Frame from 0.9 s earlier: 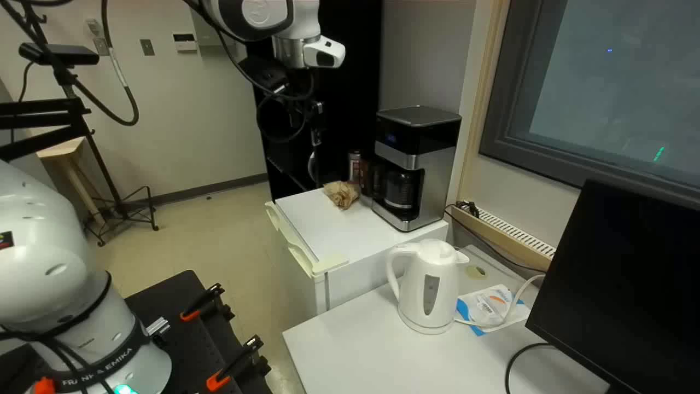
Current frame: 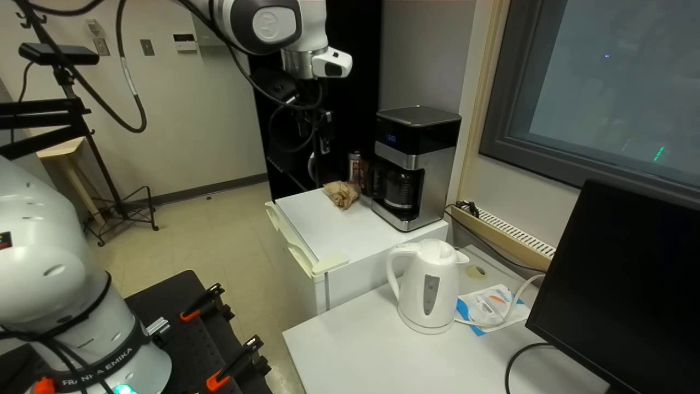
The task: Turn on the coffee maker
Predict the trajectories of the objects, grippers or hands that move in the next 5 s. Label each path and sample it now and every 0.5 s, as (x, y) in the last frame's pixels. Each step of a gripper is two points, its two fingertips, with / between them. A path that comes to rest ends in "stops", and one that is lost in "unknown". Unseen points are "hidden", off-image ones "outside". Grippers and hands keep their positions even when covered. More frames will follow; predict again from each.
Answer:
gripper: (326, 152)/(307, 137) (342, 168)/(329, 160) (357, 164)/(356, 164) (366, 158)/(365, 157) (371, 152)/(370, 152) (374, 151)/(373, 151) (373, 153)/(372, 152) (373, 152)/(372, 152) (373, 152)/(372, 152) (375, 152)/(374, 152) (379, 156)/(378, 156)

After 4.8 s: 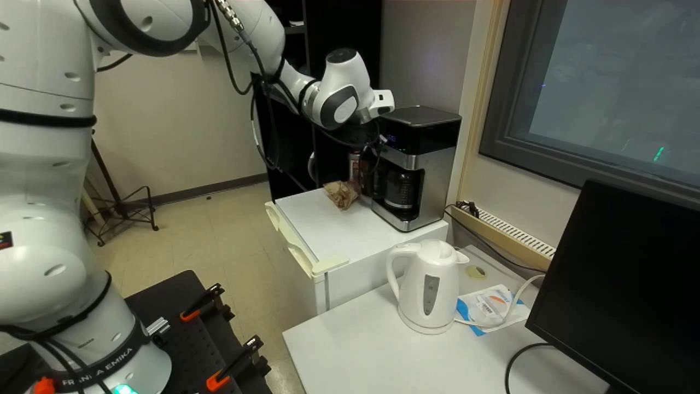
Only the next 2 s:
gripper: (378, 154)/(377, 153) (373, 166)/(372, 166) (362, 179)/(361, 179) (351, 188)/(350, 188) (337, 196)/(336, 196)

